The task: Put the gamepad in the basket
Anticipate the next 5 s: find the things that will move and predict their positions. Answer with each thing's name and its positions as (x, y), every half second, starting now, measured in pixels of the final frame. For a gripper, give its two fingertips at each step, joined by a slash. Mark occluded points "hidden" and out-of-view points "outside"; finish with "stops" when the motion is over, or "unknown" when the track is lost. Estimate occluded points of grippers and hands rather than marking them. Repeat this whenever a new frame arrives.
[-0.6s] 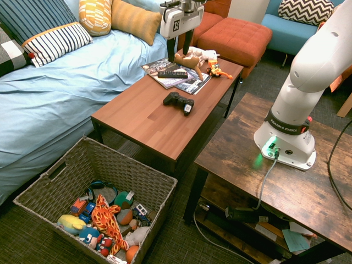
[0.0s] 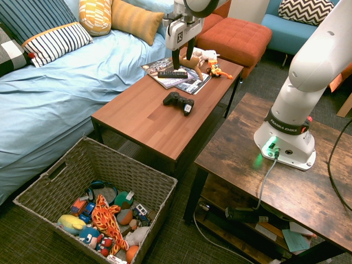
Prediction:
black gamepad: (179, 102) (179, 102) (179, 102) (179, 102) (179, 102) (178, 103) (177, 104) (166, 104) (153, 104) (137, 138) (131, 177)
robot gripper: (177, 69)/(188, 60) (179, 85)/(190, 75) (181, 100)/(192, 90) (179, 107)/(191, 97) (177, 108)/(189, 99) (175, 109)/(186, 100) (174, 110)/(184, 102) (163, 110)/(173, 102) (151, 110)/(160, 102) (134, 145)/(143, 135) (128, 184)/(137, 172)

